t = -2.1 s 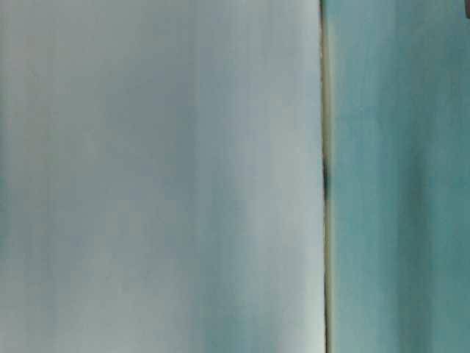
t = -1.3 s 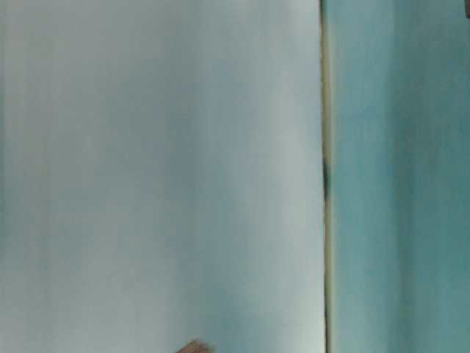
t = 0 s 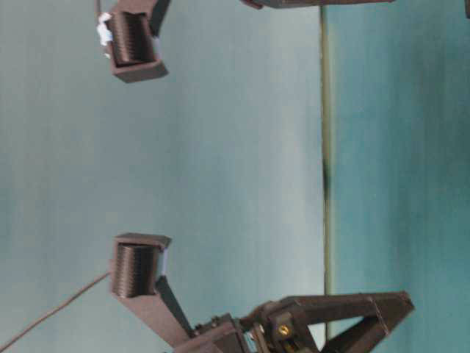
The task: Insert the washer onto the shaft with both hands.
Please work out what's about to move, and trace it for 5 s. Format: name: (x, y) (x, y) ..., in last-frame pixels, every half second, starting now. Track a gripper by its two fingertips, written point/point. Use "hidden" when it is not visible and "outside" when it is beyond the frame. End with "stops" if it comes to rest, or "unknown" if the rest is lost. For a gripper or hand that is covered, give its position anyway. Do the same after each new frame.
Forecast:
threaded metal shaft: (469, 7) (469, 7) (469, 7) (469, 7) (469, 7) (469, 7) (469, 7) (469, 7) (469, 10) (469, 16) (462, 24)
left gripper: (412, 304)/(406, 297) (464, 325)/(416, 306) (469, 334)/(452, 314) (469, 321)/(462, 305) (469, 310)/(469, 298) (469, 309)/(469, 298) (469, 309)/(469, 297) (469, 308)/(469, 297) (469, 303)/(469, 296) (469, 296)/(469, 293) (462, 293)/(461, 289)
right gripper: (411, 0)/(394, 0) (437, 0)/(396, 10) (463, 0)/(422, 10) (467, 0)/(444, 12) (469, 0)/(463, 14) (469, 0)/(469, 11) (469, 0)/(465, 13) (469, 0)/(464, 14) (469, 3)/(468, 13) (469, 10)/(469, 12) (467, 14)/(466, 16)

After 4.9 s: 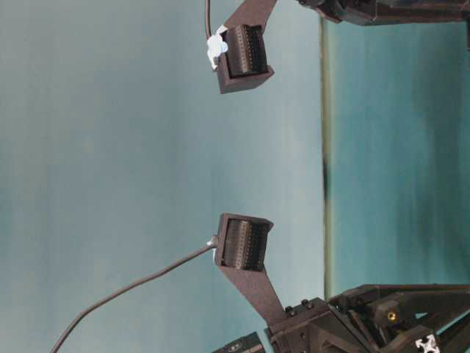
threaded metal shaft: (469, 16) (436, 57) (367, 91) (361, 96) (380, 102) (385, 109) (380, 112) (381, 113) (386, 107) (391, 102) (393, 102)
silver ring washer: hidden (417, 279) (323, 249) (314, 235) (331, 208) (337, 182) (350, 171) (358, 156) (364, 131) (366, 115) (374, 115)
left gripper: (469, 296)/(469, 293) (430, 283)/(424, 277) (330, 247)/(326, 245) (322, 233)/(317, 232) (338, 204)/(334, 204) (344, 175)/(340, 175) (357, 165)/(353, 166) (365, 148)/(361, 150) (371, 122)/(367, 125) (375, 105)/(370, 109) (384, 103)/(380, 107)
right gripper: (469, 10)/(469, 12) (456, 30)/(450, 32) (392, 72)/(383, 74) (387, 76)/(379, 79) (408, 84)/(399, 86) (413, 93)/(404, 95) (408, 97)/(399, 99) (408, 98)/(399, 100) (416, 95)/(406, 97) (424, 92)/(413, 94) (426, 93)/(416, 95)

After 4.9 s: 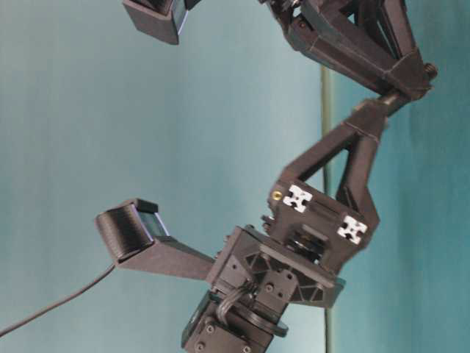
threaded metal shaft: (394, 100) (393, 112) (393, 112) (393, 113) (381, 124) (382, 124) (383, 124) (396, 115) stops
silver ring washer: (370, 115) (391, 116) (392, 115) (393, 116) (380, 127) (380, 126) (381, 126) (394, 117) stops
left gripper: (380, 104)/(375, 107) (401, 102)/(397, 107) (402, 101)/(397, 106) (403, 102)/(402, 107) (389, 99)/(383, 120) (373, 189)/(356, 193) (398, 258)/(372, 251) (400, 264)/(365, 248) (411, 276)/(372, 257) stops
right gripper: (427, 91)/(417, 93) (422, 101)/(410, 101) (423, 101)/(411, 101) (422, 102)/(411, 103) (407, 115)/(397, 113) (408, 114)/(398, 113) (409, 113)/(399, 112) (422, 104)/(411, 104) stops

